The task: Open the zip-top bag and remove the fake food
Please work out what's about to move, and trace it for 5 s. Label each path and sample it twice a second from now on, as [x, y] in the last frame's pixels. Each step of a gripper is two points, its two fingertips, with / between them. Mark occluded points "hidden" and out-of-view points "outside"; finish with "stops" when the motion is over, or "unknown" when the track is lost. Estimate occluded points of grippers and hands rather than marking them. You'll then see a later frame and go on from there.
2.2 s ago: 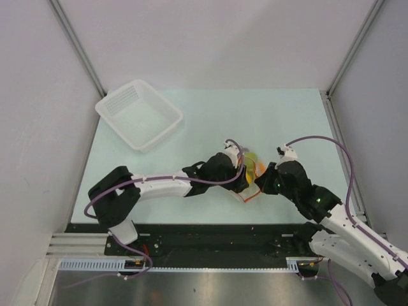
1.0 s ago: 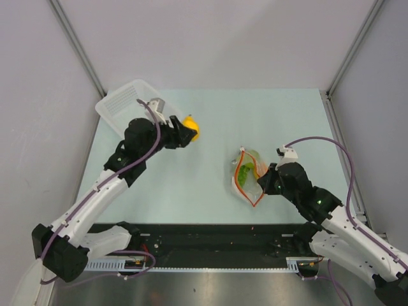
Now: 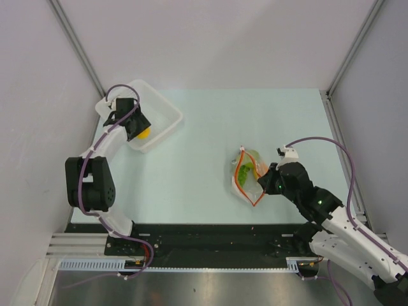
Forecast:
green pear: [250, 159] [250, 159] [251, 159] [251, 159] [251, 159] [252, 160] [249, 160] [249, 160] [259, 158] [254, 161] [250, 163]
small dark purple fruit: [235, 163] [235, 163] [235, 163] hidden hidden hidden hidden hidden hidden [251, 149] hidden
robot's left gripper: [136, 134]/[147, 126] [135, 136]/[150, 125] [199, 151]/[206, 152] [233, 177]/[235, 178] [247, 179]/[247, 179] [238, 177]/[242, 178] [231, 176]/[243, 180] [236, 178]/[238, 179] [247, 177]/[249, 177] [249, 175]/[250, 176] [250, 173]/[251, 174]
robot's right gripper: [259, 180]/[259, 180] [257, 180]/[257, 180] [254, 178]/[254, 178] [249, 176]/[249, 176] [247, 177]/[247, 177] [249, 177]/[249, 177] [249, 177]/[249, 177] [249, 178]/[249, 178] [250, 180]/[250, 180] [250, 174]/[250, 174] [249, 174]/[249, 174]

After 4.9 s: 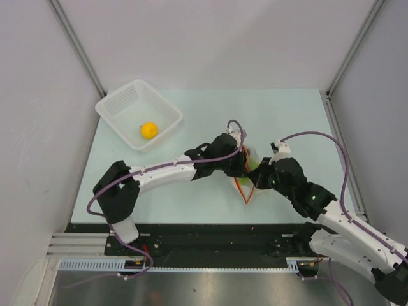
clear zip-top bag with orange zipper: [247, 173] [247, 170] [246, 172] [247, 178] [246, 183] [242, 183] [240, 182] [240, 182] [247, 185] stops
bunch of green grapes: [245, 173] [246, 173] [248, 178] [251, 167] [242, 157] [194, 143] [153, 135] [147, 138] hidden hidden [145, 138]
green pear: [251, 163] [250, 163] hidden [235, 175] [233, 178] [235, 181] [238, 183] [239, 185] [246, 187] [250, 190] [246, 189]
orange-yellow mango: hidden hidden [249, 165] [245, 172] [245, 174] [244, 173] [244, 174] [245, 174] [252, 177] [256, 178] [253, 175]
small dark purple fruit: hidden [247, 151] hidden hidden hidden hidden [220, 170] [221, 171] [228, 175] [235, 176] [237, 173]
robot's left gripper: [249, 174]/[251, 174] [249, 174]/[251, 174] [250, 183]/[251, 183] [243, 170]/[244, 171] [240, 175]/[240, 177] [189, 132]/[191, 132] [155, 137]/[156, 136] [145, 138]/[150, 134] [150, 133]/[162, 125] [215, 154]/[218, 157] [236, 195]/[237, 198]
robot's right gripper: [248, 174]/[248, 174] [252, 169]/[252, 169] [258, 169]/[258, 169] [269, 179]/[269, 179] [270, 179]/[270, 179] [268, 177]/[268, 177] [259, 169]/[259, 169] [261, 172]/[261, 172] [269, 172]/[269, 172] [264, 179]/[264, 179] [250, 178]/[250, 178]

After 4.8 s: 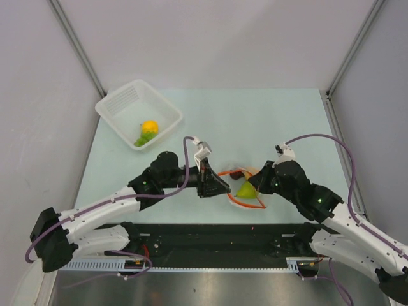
clear zip-top bag with orange zipper: [245, 187] [246, 184] [246, 183] [246, 182] [247, 181] [246, 181] [249, 182] [249, 182] [245, 188] [240, 194] [239, 189]
green pear: [247, 191] [247, 188] [249, 187] [250, 187] [249, 182] hidden [252, 180] [251, 183] [259, 177] [264, 163] [213, 131]
orange-yellow mango: [253, 176] [254, 175] [257, 174] [258, 173] [260, 173] [260, 173] [260, 173] [246, 175] [236, 189] [229, 205] [229, 205]
small dark purple fruit: [237, 174] hidden hidden hidden hidden hidden hidden hidden hidden [219, 185] [220, 185]
robot's left gripper: [229, 186]/[231, 189] [240, 191]/[241, 193] [245, 183]/[251, 187] [238, 182]/[252, 191] [237, 183]/[255, 190] [237, 183]/[249, 188] [244, 180]/[255, 187] [242, 185]/[250, 196] [265, 175]/[268, 188] [267, 164]/[269, 177] [192, 112]/[204, 112]
robot's right gripper: [250, 179]/[250, 179] [252, 178]/[252, 178] [254, 179]/[254, 179] [255, 181]/[255, 181] [256, 183]/[256, 183] [258, 184]/[258, 184] [258, 186]/[258, 186] [266, 184]/[266, 184] [261, 184]/[261, 184] [262, 184]/[262, 184] [264, 185]/[264, 185]

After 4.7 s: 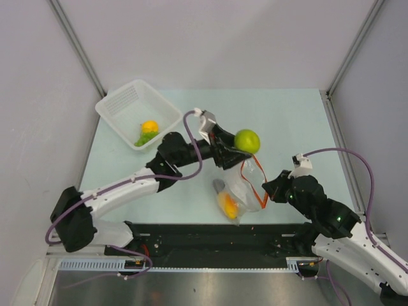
clear zip-top bag with orange zipper: [240, 191] [238, 188] [238, 187] [240, 187] [256, 180] [264, 184] [256, 183] [248, 185] [242, 188] [226, 187] [230, 190]
yellow lemon: [150, 128] [150, 128] hidden hidden [142, 128] stops
green pear: [247, 142] [180, 120] [158, 120] [156, 117] hidden [149, 111] [151, 113] stops
orange-yellow mango: [229, 205] [229, 205] [229, 205] [229, 205] [255, 202] [282, 201] [273, 201] [266, 201] [262, 202] [242, 203] [242, 206]
small dark purple fruit: [219, 185] [220, 185] [220, 185] [223, 184] [245, 177] hidden hidden hidden hidden hidden hidden
robot's left gripper: [246, 142]/[251, 153] [156, 117]/[167, 111] [161, 127]/[169, 119] [158, 130]/[170, 117] [195, 125]/[206, 122] [228, 151]/[231, 153] [237, 177]/[239, 178] [243, 177]/[244, 177] [239, 181]/[242, 180] [221, 172]/[226, 171] [229, 180]/[234, 180]
robot's right gripper: [263, 185]/[263, 185] [265, 184]/[265, 184] [265, 184]/[265, 184] [266, 184]/[266, 184] [276, 169]/[276, 169] [254, 180]/[254, 180] [247, 177]/[247, 177] [237, 181]/[237, 181] [228, 182]/[228, 182] [214, 178]/[214, 178] [225, 183]/[225, 183]

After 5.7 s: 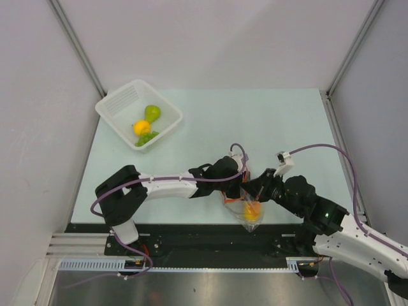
clear zip-top bag with orange zipper: [244, 201] [224, 184] [216, 194] [219, 201] [216, 202] [214, 202] [217, 196] [223, 187] [229, 190] [230, 197] [220, 203]
orange-yellow mango: [252, 210] [234, 201] [220, 206] [219, 208] [217, 208] [216, 201] [221, 187] [224, 182] [229, 184] [233, 186] [231, 173]
small dark purple fruit: hidden hidden hidden hidden hidden hidden hidden [220, 199] [235, 203] [231, 211] [214, 218]
robot's left gripper: [246, 197]/[255, 199] [228, 180]/[237, 181] [225, 188]/[230, 189] [222, 195]/[231, 199] [211, 199]/[225, 204] [214, 202]/[225, 206] [213, 189]/[224, 194] [217, 186]/[227, 194] [223, 186]/[231, 195] [223, 190]/[231, 200] [228, 176]/[236, 187]
robot's right gripper: [241, 184]/[241, 184] [216, 170]/[216, 170] [218, 172]/[218, 172] [227, 178]/[227, 178] [225, 182]/[225, 182] [226, 182]/[226, 182] [234, 183]/[234, 183] [247, 180]/[247, 180] [254, 178]/[254, 178] [258, 176]/[258, 176] [246, 186]/[246, 186]

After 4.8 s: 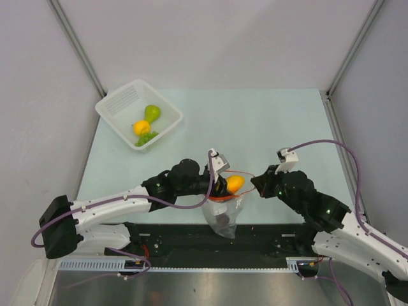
clear zip-top bag with orange zipper: [225, 202] [214, 203] [215, 198] [227, 191] [232, 189] [229, 190] [232, 185] [232, 183] [232, 186] [233, 188] [233, 190]
orange-yellow mango: [233, 184] [229, 160] [206, 127] [168, 117] [159, 121] [162, 118] stops
small dark purple fruit: [222, 220] [202, 216] [204, 216] [219, 209] [224, 207] [224, 208] [236, 192] [238, 187] [241, 189] [245, 191] [248, 193]
robot's left gripper: [228, 184]/[235, 195] [224, 160]/[235, 169] [224, 133]/[236, 138] [155, 116]/[165, 110] [152, 125]/[167, 115] [167, 124]/[178, 119] [217, 149]/[220, 151] [233, 178]/[233, 178] [227, 181]/[229, 182] [230, 190]/[234, 191] [224, 185]/[231, 187]
robot's right gripper: [252, 179]/[252, 179] [243, 186]/[243, 186] [234, 182]/[234, 182] [252, 175]/[252, 175] [254, 177]/[254, 177] [251, 177]/[251, 177] [247, 164]/[247, 164] [240, 167]/[240, 167] [234, 167]/[234, 167] [239, 171]/[239, 171] [233, 175]/[233, 175]

